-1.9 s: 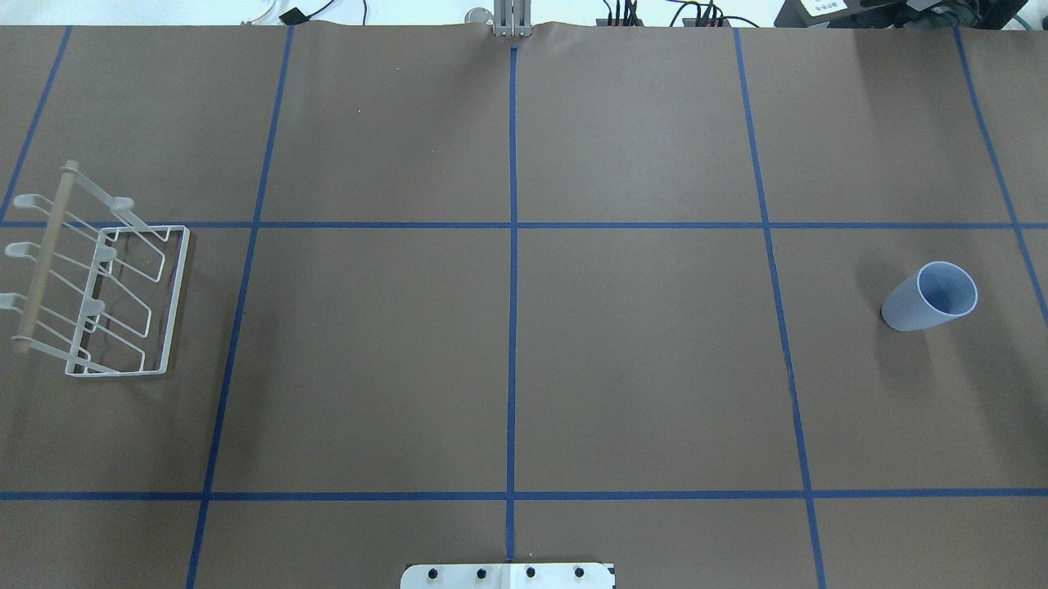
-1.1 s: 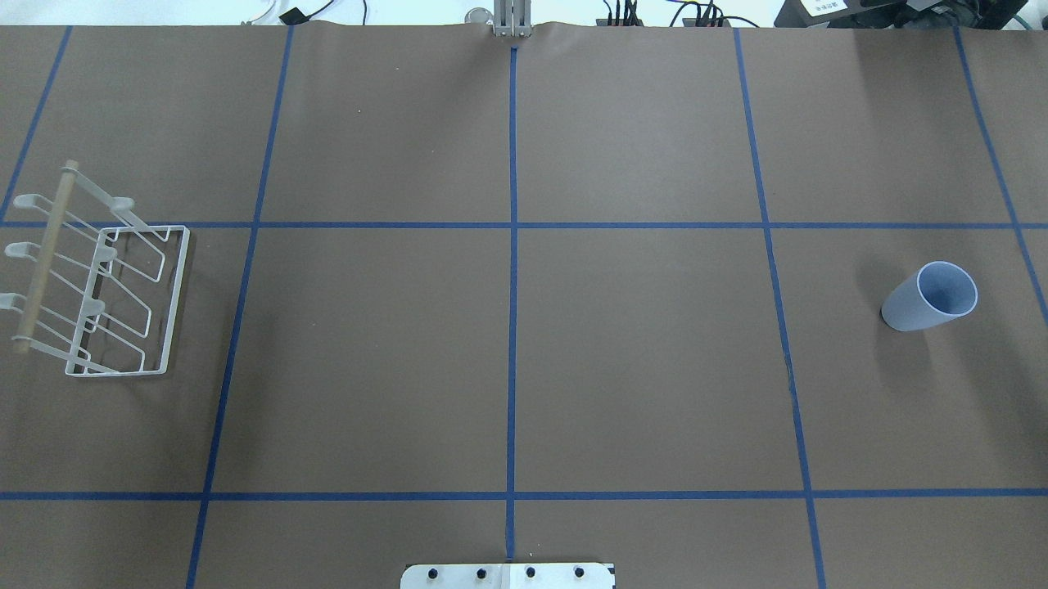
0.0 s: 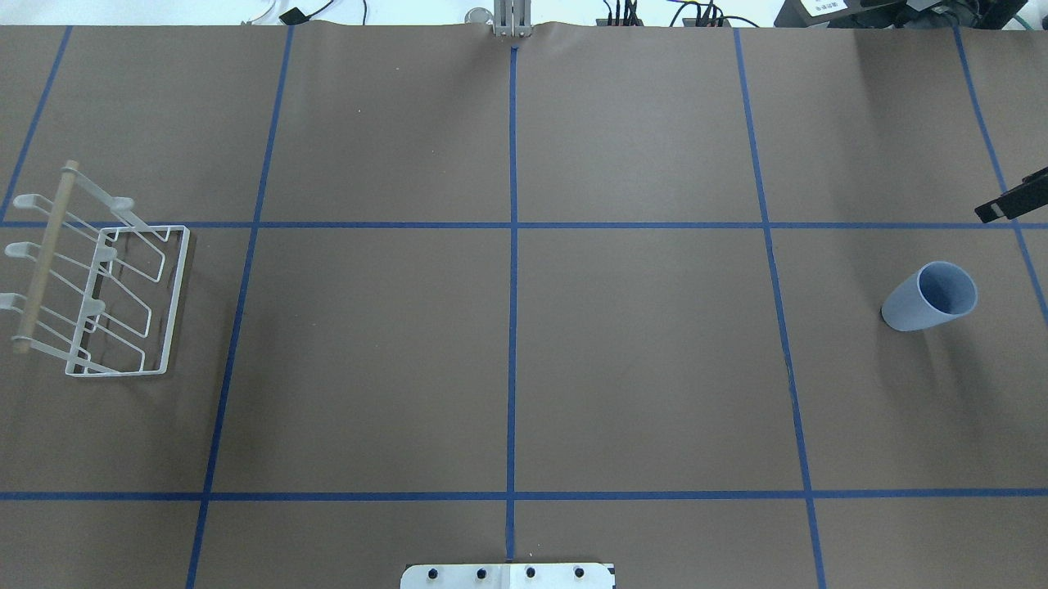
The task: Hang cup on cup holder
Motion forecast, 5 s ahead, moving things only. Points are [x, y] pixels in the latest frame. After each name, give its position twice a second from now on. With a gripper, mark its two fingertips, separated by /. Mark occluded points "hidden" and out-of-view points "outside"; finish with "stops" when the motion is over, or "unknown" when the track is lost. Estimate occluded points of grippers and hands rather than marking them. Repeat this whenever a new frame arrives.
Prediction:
light blue cup: [928, 296] [928, 296] [928, 296] [925, 287] [913, 269] [842, 211] [802, 199] [782, 212] [729, 245] [594, 301] [483, 315]
robot's left gripper: outside outside outside outside outside outside outside outside [94, 195]/[88, 152] [256, 245]/[237, 189] [327, 313]/[314, 255]
robot's right gripper: [979, 218]/[1021, 190] [950, 270]/[996, 243] [945, 290]/[969, 275] [949, 278]/[951, 277] [929, 245]/[931, 243] [875, 204]/[877, 204] [837, 195]/[838, 195] [808, 219]/[809, 219] [734, 265]/[734, 265] [605, 336]/[605, 336] [516, 335]/[516, 335]

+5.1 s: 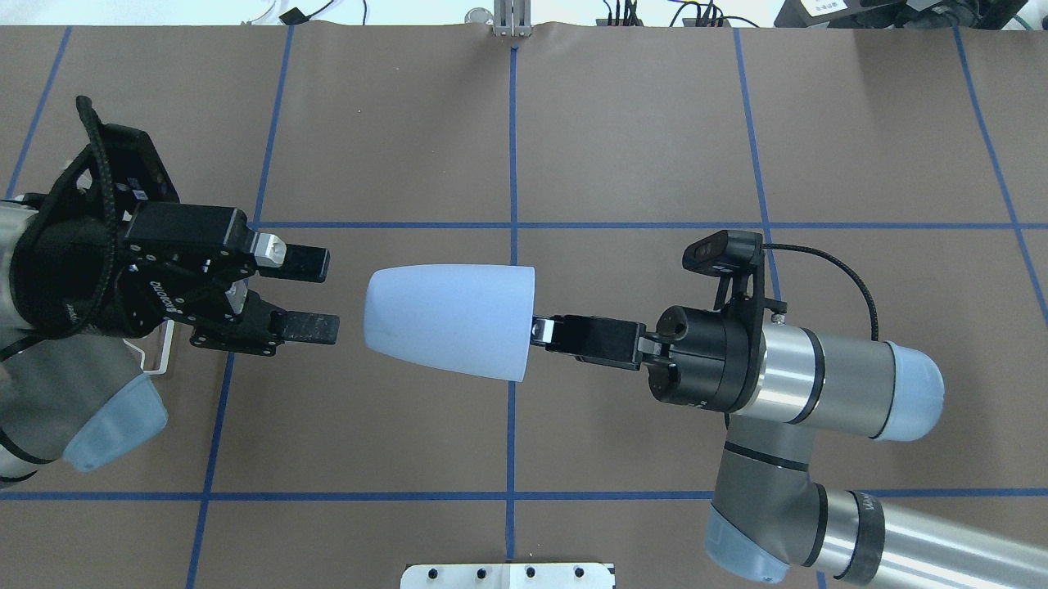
light blue cup: [452, 319] [434, 311] [417, 303] [409, 302] [411, 308] [406, 310] [399, 310] [383, 297] [336, 244] [216, 167] [130, 131]
robot's left gripper: [336, 324]/[323, 266] [349, 335]/[337, 278] [352, 340]/[341, 284] [360, 340]/[353, 295] [366, 337]/[359, 300] [362, 339]/[355, 302] [358, 340]/[349, 303] [343, 324]/[335, 291] [283, 259]/[275, 228] [179, 185]/[180, 157] [73, 150]/[79, 130]
robot's right gripper: [500, 325]/[500, 325] [474, 307]/[474, 307] [459, 302]/[459, 303] [455, 311]/[455, 312] [454, 322]/[454, 323] [471, 326]/[471, 327] [584, 327]/[571, 330] [659, 235]/[672, 247] [794, 170]/[826, 184] [911, 191]/[961, 191] [1033, 223]/outside

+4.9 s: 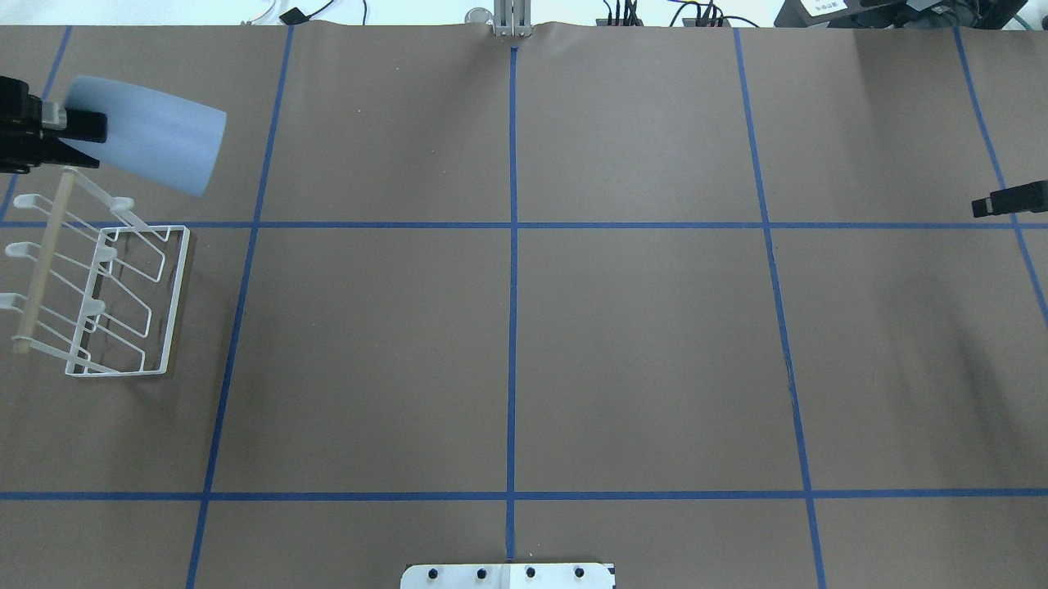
light blue cup: [146, 133] [89, 126] [38, 120] [44, 134] [59, 155] [65, 164] [77, 170] [106, 188] [136, 207] [143, 223] [144, 226]
robot's left gripper: [96, 154]/[102, 131] [27, 134]/[38, 119] outside/[3, 119] outside/[10, 126] [18, 160]/[56, 158] [15, 168]/[58, 168] [30, 161]/[75, 163] [78, 176]/[85, 177] [75, 179]/[99, 181] [11, 168]/[81, 179] outside
robot's right gripper: [998, 215]/outside outside outside stops

